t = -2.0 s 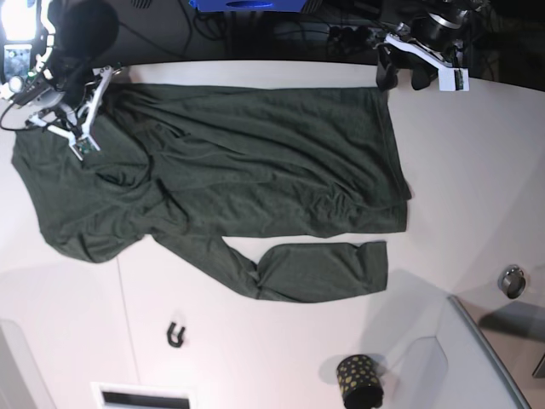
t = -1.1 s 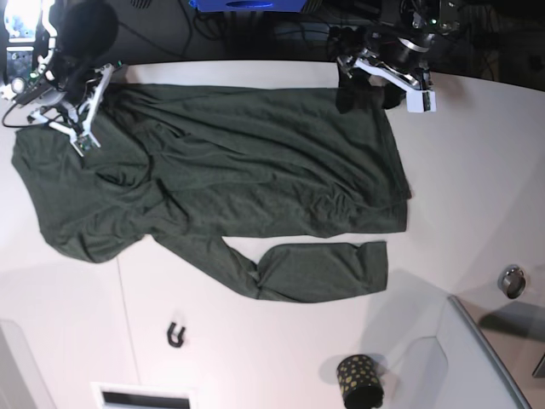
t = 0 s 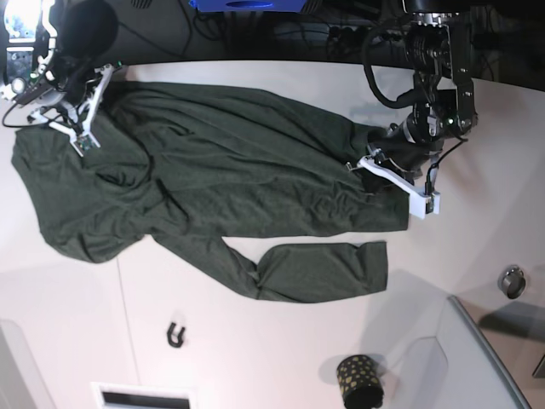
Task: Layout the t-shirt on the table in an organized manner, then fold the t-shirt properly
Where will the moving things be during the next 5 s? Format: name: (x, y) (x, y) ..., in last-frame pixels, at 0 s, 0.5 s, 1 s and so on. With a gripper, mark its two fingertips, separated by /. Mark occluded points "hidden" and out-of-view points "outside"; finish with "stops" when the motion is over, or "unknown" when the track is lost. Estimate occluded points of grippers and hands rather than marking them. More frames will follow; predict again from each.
dark green long-sleeved t-shirt: (209, 181) (209, 181) (209, 181) (209, 181) (209, 181) (209, 181) (211, 181) (214, 177) (217, 171) stops
robot's left gripper: (367, 185)/(366, 185) (377, 198)/(352, 204) (427, 182)/(382, 191) (395, 168)/(394, 168) (401, 169)/(376, 173) (376, 162)/(352, 165) (369, 153)/(369, 153) (383, 98)/(382, 98) (394, 86)/(394, 86) (400, 85)/(387, 85) (417, 114)/(390, 119)
robot's right gripper: (110, 109)/(110, 109) (111, 105)/(110, 106) (116, 115)/(116, 116) (119, 113)/(119, 114) (119, 111)/(119, 112) (119, 112)/(118, 113) (120, 102)/(119, 102) (120, 114)/(119, 114) (175, 118)/(175, 119) (171, 121)/(171, 122) (172, 121)/(171, 122)

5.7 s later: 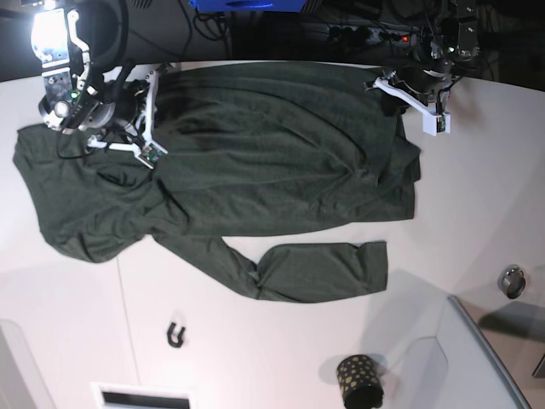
dark green long-sleeved t-shirt: (218, 169) (218, 169) (218, 169) (218, 169) (218, 168) (220, 165) (224, 161) (216, 178) (202, 200) (192, 216) (192, 216)
robot's left gripper: (389, 109)/(386, 110) (391, 114)/(388, 114) (396, 110)/(379, 113) (388, 112)/(387, 112) (389, 120)/(388, 120) (386, 67)/(385, 67) (396, 43)/(395, 43) (426, 58)/(426, 58) (434, 86)/(433, 86) (419, 97)/(419, 97) (387, 134)/(357, 134)
robot's right gripper: (171, 120)/(170, 121) (171, 120)/(170, 121) (171, 120)/(170, 121) (171, 120)/(170, 121) (171, 121)/(170, 121) (232, 150)/(231, 151) (240, 189)/(239, 190) (216, 238)/(215, 239) (174, 259)/(173, 260) (206, 239)/(205, 239) (168, 172)/(168, 172)

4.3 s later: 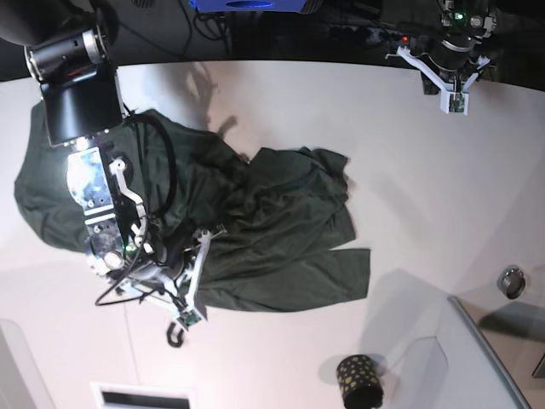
dark green long-sleeved t-shirt: (192, 216) (192, 216) (192, 216) (192, 216) (193, 215) (196, 212) (200, 206) (198, 189) (195, 178) stops
robot's left gripper: (426, 89)/(425, 89) (374, 151)/(364, 150) (375, 145)/(350, 152) (354, 153)/(332, 161) (341, 157)/(340, 158) (361, 131)/(360, 132) (378, 97)/(377, 97) (392, 90)/(391, 90) (386, 84)/(385, 84) (388, 91)/(387, 91) (410, 69)/(398, 72)
robot's right gripper: (202, 272)/(202, 272) (201, 179)/(201, 180) (152, 170)/(151, 170) (152, 158)/(152, 159) (152, 158)/(152, 158) (147, 155)/(147, 155) (114, 160)/(114, 160) (76, 140)/(76, 140) (91, 151)/(91, 151) (208, 196)/(208, 196) (212, 156)/(211, 156)

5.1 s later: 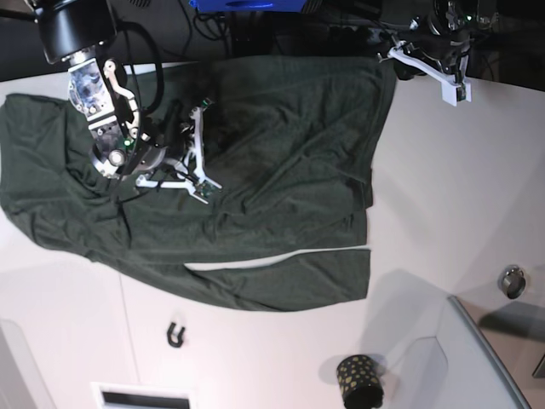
dark green long-sleeved t-shirt: (196, 176) (196, 176) (196, 176) (196, 176) (196, 176) (196, 177) (195, 179) (195, 183) (196, 188) stops
robot's left gripper: (411, 70)/(398, 73) (432, 149)/(421, 154) (364, 250)/(364, 250) (368, 240)/(367, 240) (351, 263)/(351, 263) (351, 284)/(351, 284) (358, 226)/(358, 226) (344, 271)/(344, 271) (427, 250)/(427, 250) (435, 136)/(410, 148) (438, 129)/(413, 141)
robot's right gripper: (212, 151)/(211, 151) (227, 145)/(227, 145) (231, 121)/(231, 122) (303, 97)/(303, 98) (334, 101)/(334, 102) (334, 110)/(334, 110) (319, 108)/(319, 109) (284, 106)/(284, 106) (98, 190)/(72, 191) (72, 122)/(48, 106) (72, 113)/(57, 94)

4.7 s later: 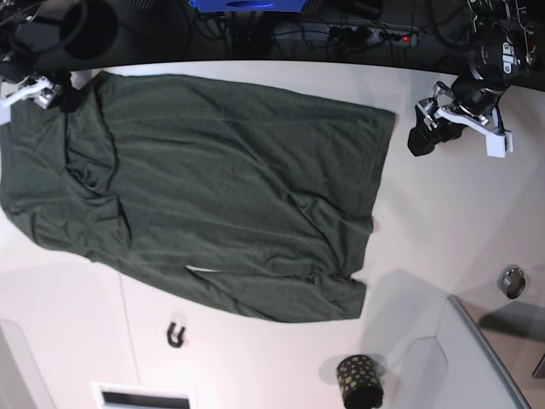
dark green long-sleeved t-shirt: (196, 190) (197, 190) (197, 189) (198, 189) (198, 189) (197, 186) (194, 209) (183, 280) (179, 282) (192, 218) (194, 213)
small black U-shaped clip: (175, 335) (175, 335) (175, 335) (175, 335) (175, 335) (175, 335) (175, 335) (175, 335) hidden (186, 360) (186, 360)
robot's left gripper: (440, 136)/(414, 148) (439, 130)/(413, 142) (416, 104)/(391, 115) (407, 111)/(388, 128) (369, 124)/(351, 140) (368, 131)/(367, 132) (371, 188)/(370, 189) outside (334, 241)/(333, 241) (349, 148)/(348, 148) (362, 131)/(361, 131)
robot's right gripper: (75, 115)/(52, 98) (90, 140)/(73, 122) (95, 125)/(94, 123) (91, 122)/(90, 121) (91, 122)/(90, 121) (82, 102)/(81, 101) (58, 171)/(56, 170) outside (27, 223)/(25, 223) (65, 148)/(63, 148) (67, 130)/(65, 129)

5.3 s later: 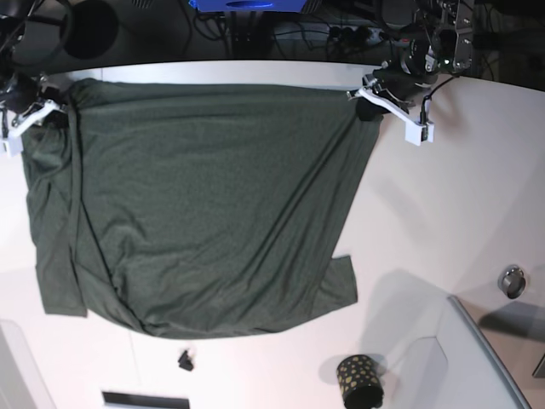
robot's left gripper: (362, 113)/(361, 114) (365, 132)/(363, 132) (364, 111)/(363, 111) (363, 93)/(362, 94) (406, 96)/(383, 102) (442, 116)/(418, 126) (340, 167)/(317, 169) (338, 113)/(338, 113) (353, 114)/(352, 114) (349, 149)/(349, 149) (372, 140)/(371, 140)
robot's right gripper: (70, 128)/(68, 128) (63, 138)/(61, 137) (63, 134)/(61, 133) (58, 133)/(56, 132) (59, 131)/(57, 131) (50, 126)/(28, 114) (19, 196)/(12, 194) (34, 169)/(33, 169) (21, 192)/(20, 192) (43, 239)/(29, 240) (82, 236)/(54, 240)

